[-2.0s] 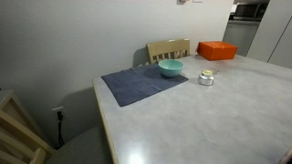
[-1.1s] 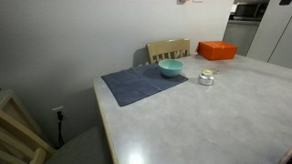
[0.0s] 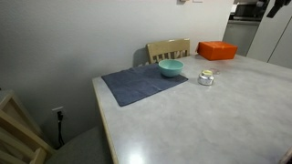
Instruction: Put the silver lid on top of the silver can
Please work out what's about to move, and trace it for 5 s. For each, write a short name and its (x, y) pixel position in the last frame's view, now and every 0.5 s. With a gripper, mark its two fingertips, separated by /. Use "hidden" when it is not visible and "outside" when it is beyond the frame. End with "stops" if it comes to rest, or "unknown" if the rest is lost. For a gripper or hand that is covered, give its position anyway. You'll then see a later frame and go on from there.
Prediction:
black robot gripper: (257, 13)/(270, 17) (242, 29)/(256, 31) (236, 32)/(250, 34) (231, 36)/(245, 37) (224, 45)/(238, 46) (219, 53)/(232, 53) (214, 57)/(228, 58) (210, 61)/(224, 62) (208, 65)/(222, 65) (207, 68)/(221, 69) (208, 70)/(222, 70)

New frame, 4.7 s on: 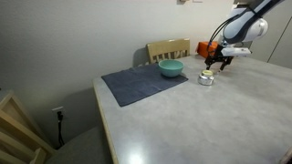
black robot gripper: (207, 69)/(221, 70) (209, 70)/(223, 71) (208, 71)/(222, 71) (208, 71)/(220, 72) (208, 71)/(217, 72) (207, 69)/(216, 69) (206, 62)/(217, 61) (210, 62)/(224, 60) (210, 68)/(224, 67) (209, 73)/(222, 72) (208, 73)/(222, 72)

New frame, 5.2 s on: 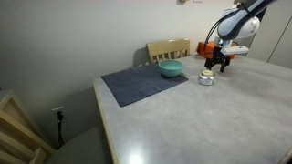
silver lid: (213, 72) (214, 73) (214, 71) (214, 64) (215, 62) (214, 69) (211, 73) (209, 74) (208, 73) stops
black robot gripper: (209, 73)/(222, 72) (210, 73)/(220, 73) (210, 71)/(219, 70) (210, 66)/(219, 64) (211, 64)/(220, 61) (211, 71)/(218, 68) (208, 75)/(215, 72) (207, 76)/(213, 73) (206, 75)/(212, 72) stops

